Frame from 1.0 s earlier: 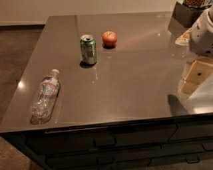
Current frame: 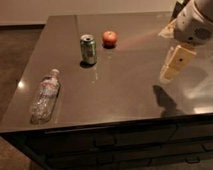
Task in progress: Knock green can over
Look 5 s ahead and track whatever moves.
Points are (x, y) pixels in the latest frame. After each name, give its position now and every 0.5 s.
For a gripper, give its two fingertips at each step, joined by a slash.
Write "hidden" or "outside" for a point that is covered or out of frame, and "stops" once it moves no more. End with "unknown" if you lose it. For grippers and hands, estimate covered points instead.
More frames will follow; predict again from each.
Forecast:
green soda can: (89, 49) (89, 49) (89, 49) (89, 49) (89, 49) (89, 49) (92, 46) (99, 42) (109, 47) (111, 52) (112, 57)
robot gripper: (163, 81)/(159, 35) (134, 71)/(135, 31) (104, 60)/(111, 27) (92, 57)/(101, 31) (80, 55)/(91, 35) (81, 50)/(87, 38) (84, 45)/(89, 36) (91, 43)/(94, 34) (101, 50)/(103, 40) (104, 57)/(105, 45) (106, 63)/(106, 51)

